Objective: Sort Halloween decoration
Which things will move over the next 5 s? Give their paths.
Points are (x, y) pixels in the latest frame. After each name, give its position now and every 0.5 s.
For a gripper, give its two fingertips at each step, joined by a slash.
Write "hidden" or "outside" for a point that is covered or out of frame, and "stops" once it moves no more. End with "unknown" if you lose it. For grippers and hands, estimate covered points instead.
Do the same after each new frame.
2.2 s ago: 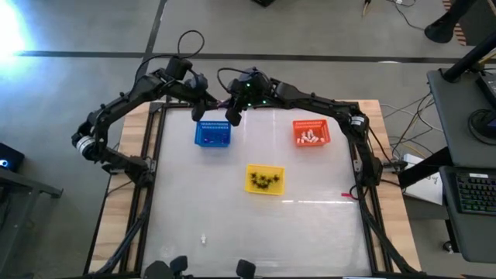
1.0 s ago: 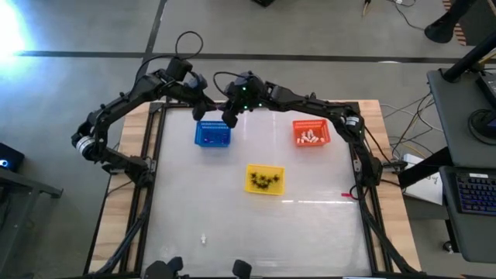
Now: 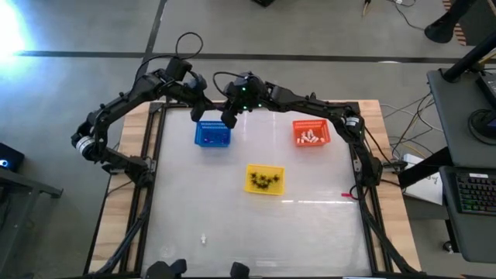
small purple decoration: (217, 107) (217, 107) (216, 108) (207, 115) (202, 126) (205, 138) stops
robot's left gripper: (215, 107)/(216, 109) (216, 108)/(216, 108) (215, 109)/(215, 109) (206, 117)/(206, 117) (207, 128)/(207, 128) (209, 136)/(209, 136) (208, 136)/(208, 138) (200, 140)/(200, 143) (192, 167)/(191, 171) (189, 196)/(189, 200) (193, 208)/(192, 212)
robot's right gripper: (218, 108)/(218, 108) (218, 109)/(218, 109) (218, 112)/(219, 110) (238, 120)/(239, 116) (244, 123)/(246, 119) (246, 124)/(247, 120) (246, 124)/(248, 120) (273, 140)/(274, 136) (278, 150)/(280, 146) (279, 172)/(282, 169) (279, 188)/(282, 184)

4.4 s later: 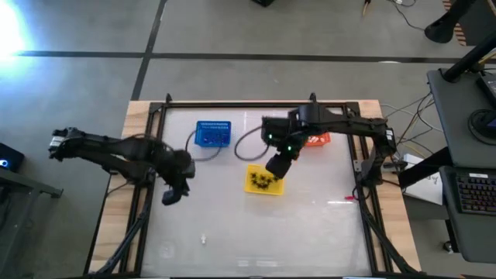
robot's left gripper: (188, 190)/(187, 194) (192, 207)/(191, 211) (206, 215)/(204, 219) (198, 216)/(197, 220) (205, 225)/(203, 231) (208, 233)/(204, 240) (202, 235)/(198, 241) (206, 236)/(202, 242) (209, 238)/(205, 244) (206, 240)/(206, 240) (205, 240)/(205, 240)
robot's right gripper: (279, 167)/(281, 163) (279, 186)/(282, 182) (277, 188)/(280, 184) (283, 195)/(285, 191) (285, 202)/(287, 198) stops

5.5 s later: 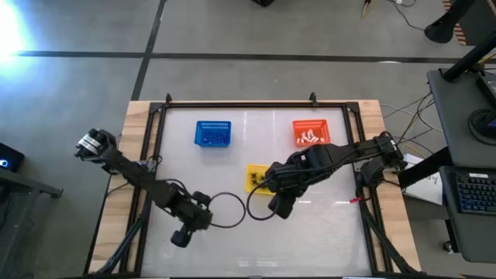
small white ghost decoration: (205, 229) (209, 198) (216, 166) (224, 141) (226, 129) (227, 127) (227, 127) (212, 162) (208, 169) stops
robot's left gripper: (201, 230)/(201, 230) (208, 201)/(208, 201) (214, 165)/(214, 165) (220, 140)/(220, 140) (224, 128)/(224, 128) (224, 127)/(224, 127) (224, 126)/(224, 126) (225, 128)/(225, 128) (216, 125)/(216, 125) (206, 118)/(206, 118) (206, 119)/(206, 119)
robot's right gripper: (282, 201)/(284, 197) (278, 190)/(280, 186) (262, 170)/(264, 166) (241, 143)/(242, 140) (239, 125)/(240, 122) (232, 126)/(233, 124) (232, 126)/(233, 124) (232, 128)/(233, 126) (234, 133)/(234, 131) (230, 140)/(230, 135) (222, 148)/(222, 140)

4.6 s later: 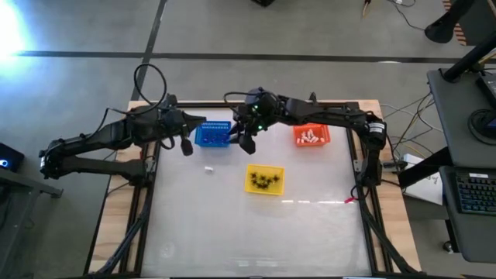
robot's right gripper: (228, 141)/(228, 134) (221, 152)/(221, 145) (210, 159)/(210, 152) (207, 167)/(208, 160) (210, 168)/(210, 162) (209, 172)/(209, 165) (206, 173)/(206, 165) (208, 175)/(208, 168) (209, 171)/(210, 163) (206, 166)/(207, 159) (209, 171)/(210, 164)

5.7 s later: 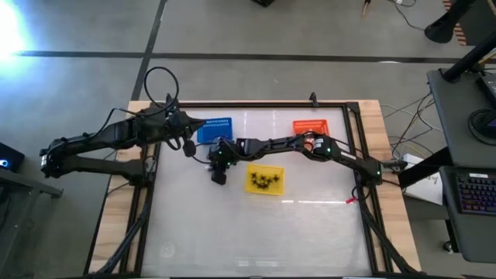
small white ghost decoration: (210, 168) (213, 164) (227, 157) hidden hidden hidden (311, 137) stops
robot's left gripper: (206, 121)/(206, 121) (205, 121)/(205, 121) (199, 120)/(199, 120) (189, 120)/(189, 120) (181, 122)/(181, 122) (177, 122)/(177, 122) (176, 123)/(176, 123) (174, 125)/(174, 125) (169, 135)/(169, 135) (159, 131)/(159, 131) (158, 128)/(158, 128)
robot's right gripper: (210, 170)/(211, 168) (211, 167)/(211, 167) (233, 158)/(233, 157) (253, 142)/(254, 142) (285, 124)/(285, 124) (299, 127)/(300, 127) (306, 131)/(308, 131) (304, 130)/(310, 128) (293, 124)/(297, 121) (306, 128)/(309, 125) (306, 153)/(308, 150)

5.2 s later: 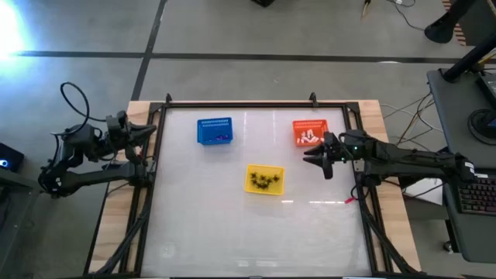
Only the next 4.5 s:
robot's left gripper: (158, 127)/(158, 127) (158, 126)/(158, 126) (158, 126)/(158, 126) (158, 126)/(158, 126) (158, 127)/(158, 127) (158, 127)/(158, 127) (164, 127)/(164, 127) (185, 133)/(185, 133) (193, 140)/(193, 140) (195, 151)/(195, 151)
robot's right gripper: (303, 158)/(303, 154) (310, 169)/(309, 163) (316, 168)/(314, 162) (310, 159)/(311, 153) stops

